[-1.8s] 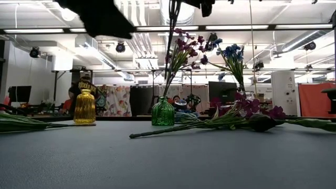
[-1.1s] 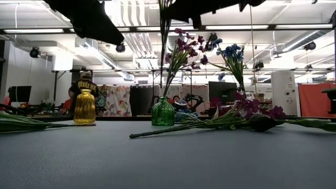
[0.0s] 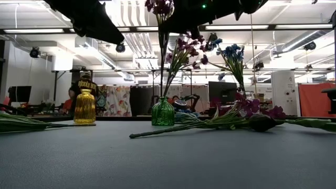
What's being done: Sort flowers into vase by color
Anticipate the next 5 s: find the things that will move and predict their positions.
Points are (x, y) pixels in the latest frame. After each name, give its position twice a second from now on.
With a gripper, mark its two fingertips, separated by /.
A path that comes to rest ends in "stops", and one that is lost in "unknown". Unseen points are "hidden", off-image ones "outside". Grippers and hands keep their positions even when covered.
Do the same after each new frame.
purple flower bunch: (163, 34) (160, 41) (158, 47) (157, 51) (158, 50) (158, 50) (158, 49) (157, 49) stops
robot's left gripper: (120, 43)/(124, 40) (120, 43)/(123, 40) (120, 43)/(123, 40) (120, 43)/(123, 40) (120, 43)/(123, 40) (120, 43)/(124, 40) (121, 44)/(123, 39) (93, 70)/(97, 64) (98, 78)/(101, 73) (103, 80)/(104, 76) (72, 81)/(67, 78)
robot's right gripper: (160, 27)/(161, 28) (159, 34)/(160, 34) (156, 46)/(156, 47) (157, 48)/(160, 50) (164, 40)/(170, 46) (181, 17)/(185, 26) (208, 26)/(209, 37) (263, 55)/(262, 63) (280, 69)/(280, 75) (302, 101)/(308, 102) (310, 117)/(319, 120)

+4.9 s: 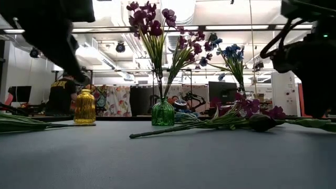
purple flower bunch: (226, 117) (226, 117) (225, 116) (222, 117) (218, 117) stops
dark tulip with green leaves: (312, 124) (313, 125) (313, 123) (314, 101) (312, 74) (295, 37) (278, 28) (263, 24) (258, 23) hidden hidden
robot's left gripper: (81, 82)/(78, 79) (80, 39)/(72, 30) (91, 16)/(86, 5) (100, 14)/(94, 3) (105, 4)/outside outside outside (204, 14)/(211, 8) (199, 29)/(204, 27) (199, 31)/(199, 31) (196, 38)/(196, 38)
robot's right gripper: (309, 113)/(317, 117) (310, 134)/(318, 133) (312, 121)/(313, 121) outside outside outside (313, 18)/(313, 18) (286, 17)/(286, 18) (285, 16)/(285, 16) (276, 17)/(275, 18) outside

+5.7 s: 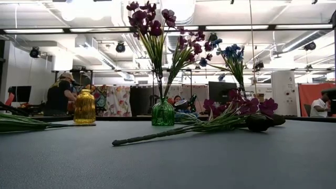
dark tulip with green leaves: hidden hidden (95, 3) (111, 8) (127, 13) (152, 24) (177, 36) (196, 45) (194, 46) (193, 46) (192, 47)
robot's right gripper: outside outside outside outside outside outside outside outside (201, 1)/(201, 1) outside outside

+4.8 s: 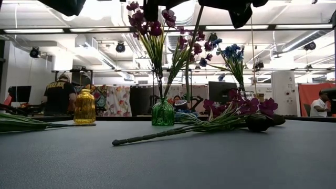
dark tulip with green leaves: (193, 46) (189, 47) (152, 22) (117, 21) (94, 27) (91, 33) (94, 39) (97, 45) (98, 51) (99, 57) (100, 63)
robot's left gripper: outside outside outside outside outside (95, 20)/(96, 20) (98, 31)/(99, 31) (101, 38)/(101, 38) (100, 47)/(101, 47) (102, 55)/(102, 55) (103, 60)/(104, 60)
robot's right gripper: outside outside/(199, 0) outside outside outside (195, 12)/(197, 20) (194, 14)/(196, 21) stops

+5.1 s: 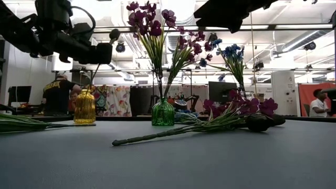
dark tulip with green leaves: (100, 64) (101, 66) (102, 67) (106, 72) stops
robot's left gripper: (103, 60)/(104, 60) (102, 61)/(106, 61) (100, 56)/(107, 56) (94, 42)/(101, 44) (100, 17)/(107, 18) outside outside (58, 23)/outside (40, 104)/(43, 110) (34, 122)/(36, 129) (33, 130)/(33, 131)
robot's right gripper: (195, 15)/(197, 22) (195, 15)/(197, 22) (195, 15)/(197, 22) (195, 15)/(197, 22) (201, 19)/(203, 27) (237, 4)/(233, 20) (288, 17)/(282, 30) (316, 15)/(306, 31) (320, 10)/(309, 27) (319, 8)/(307, 26) (318, 7)/(306, 25)

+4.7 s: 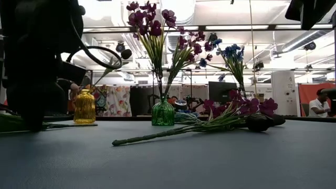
blue flower bunch: (26, 124) (26, 127) (34, 55) (55, 32) (64, 35) (78, 31) (107, 48) hidden hidden hidden hidden
robot's left gripper: (34, 128)/(35, 133) (16, 131)/(15, 132) (3, 58)/(2, 58) (73, 46)/(73, 46) (117, 25)/(116, 25) (128, 22)/(128, 22) (134, 8)/(128, 8) outside outside outside outside
robot's right gripper: (318, 8)/(307, 25) (308, 9)/(298, 25) (274, 8)/(258, 24) outside (213, 3)/(199, 22) (212, 12)/(209, 16) (231, 35)/(231, 35) (248, 17)/(248, 17) outside outside outside

